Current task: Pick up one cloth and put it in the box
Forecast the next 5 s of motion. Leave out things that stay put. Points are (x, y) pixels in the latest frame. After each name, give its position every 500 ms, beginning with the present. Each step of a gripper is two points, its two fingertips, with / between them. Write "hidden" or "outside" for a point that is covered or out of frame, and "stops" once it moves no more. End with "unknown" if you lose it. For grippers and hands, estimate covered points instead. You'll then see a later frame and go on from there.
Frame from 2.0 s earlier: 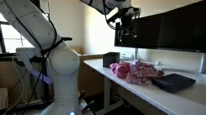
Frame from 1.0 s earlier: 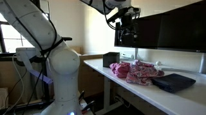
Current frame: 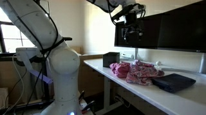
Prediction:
pink floral cloth: (143, 73) (143, 73) (143, 73) (143, 73) (143, 73) (143, 73) (143, 74) (143, 74) (143, 73) (142, 70) (141, 64)
gripper: (140, 40)/(128, 43) (150, 42)/(136, 44) (151, 49)/(137, 51) (149, 58)/(136, 58) (147, 60)/(136, 60) (147, 65)/(136, 64) (145, 70)/(135, 69) (142, 72)/(135, 71) (141, 68)/(138, 68) (140, 63)/(138, 63) (139, 53)/(137, 53)

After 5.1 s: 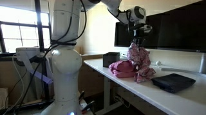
pink floral cloth: (140, 63) (138, 54) (134, 48) (130, 42) (127, 37) (123, 35) (117, 36) (112, 36) (112, 42) (112, 50) (112, 52)
gripper: (139, 52)/(137, 52) (137, 43)/(135, 43) (133, 36)/(131, 36) (130, 30)/(128, 31) (127, 26)/(125, 27) (122, 25)/(120, 25) (116, 27)/(114, 27) (111, 27)/(110, 28) (113, 33)/(112, 33) (113, 43)/(112, 42) (114, 48)/(113, 48)

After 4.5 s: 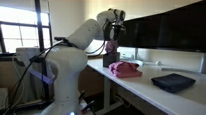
pink floral cloth: (112, 50) (112, 52) (112, 55) (112, 57) stops
gripper: (113, 43)/(112, 43) (114, 48)/(113, 48) (117, 52)/(116, 52) (117, 56)/(116, 56) (117, 55)/(114, 56) (118, 52)/(113, 53) (118, 45)/(113, 46) (119, 42)/(114, 43) (125, 37)/(119, 39) (128, 34)/(120, 37) (128, 32)/(120, 34)

